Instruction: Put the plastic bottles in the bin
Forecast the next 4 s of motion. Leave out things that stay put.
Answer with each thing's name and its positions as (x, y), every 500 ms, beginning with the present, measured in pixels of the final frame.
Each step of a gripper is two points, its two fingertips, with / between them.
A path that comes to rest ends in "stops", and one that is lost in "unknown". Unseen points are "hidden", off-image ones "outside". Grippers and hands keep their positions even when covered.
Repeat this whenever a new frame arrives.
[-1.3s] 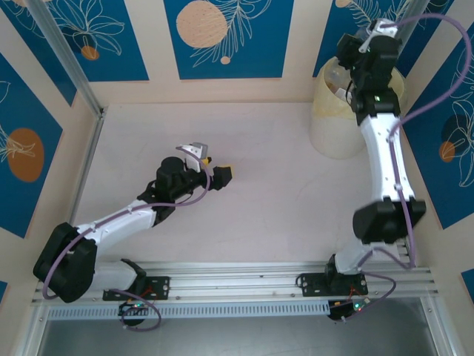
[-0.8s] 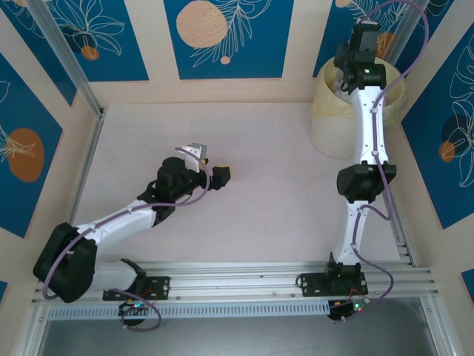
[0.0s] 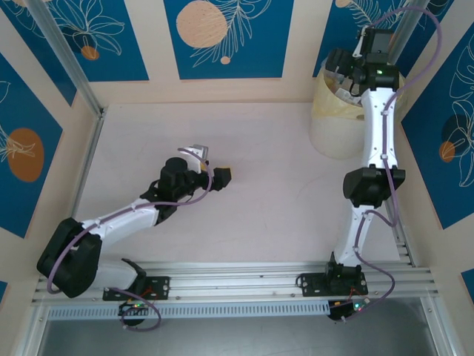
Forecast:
clear plastic bottle: (348, 76) (347, 74) (361, 80) (366, 79) stops
robot's left gripper: (209, 163)/(230, 169) (210, 163)/(230, 169) (210, 165)/(231, 171) (185, 160)/(209, 161) (126, 167)/(154, 158) (114, 177)/(142, 169) (135, 175)/(161, 174) stops
robot's right gripper: (334, 59)/(360, 66) (333, 55)/(352, 61) (337, 80)/(349, 83) (339, 69)/(357, 74) (328, 111)/(353, 118) (318, 153)/(339, 164) (314, 165)/(337, 171) (297, 169)/(321, 167) (298, 167)/(321, 165)

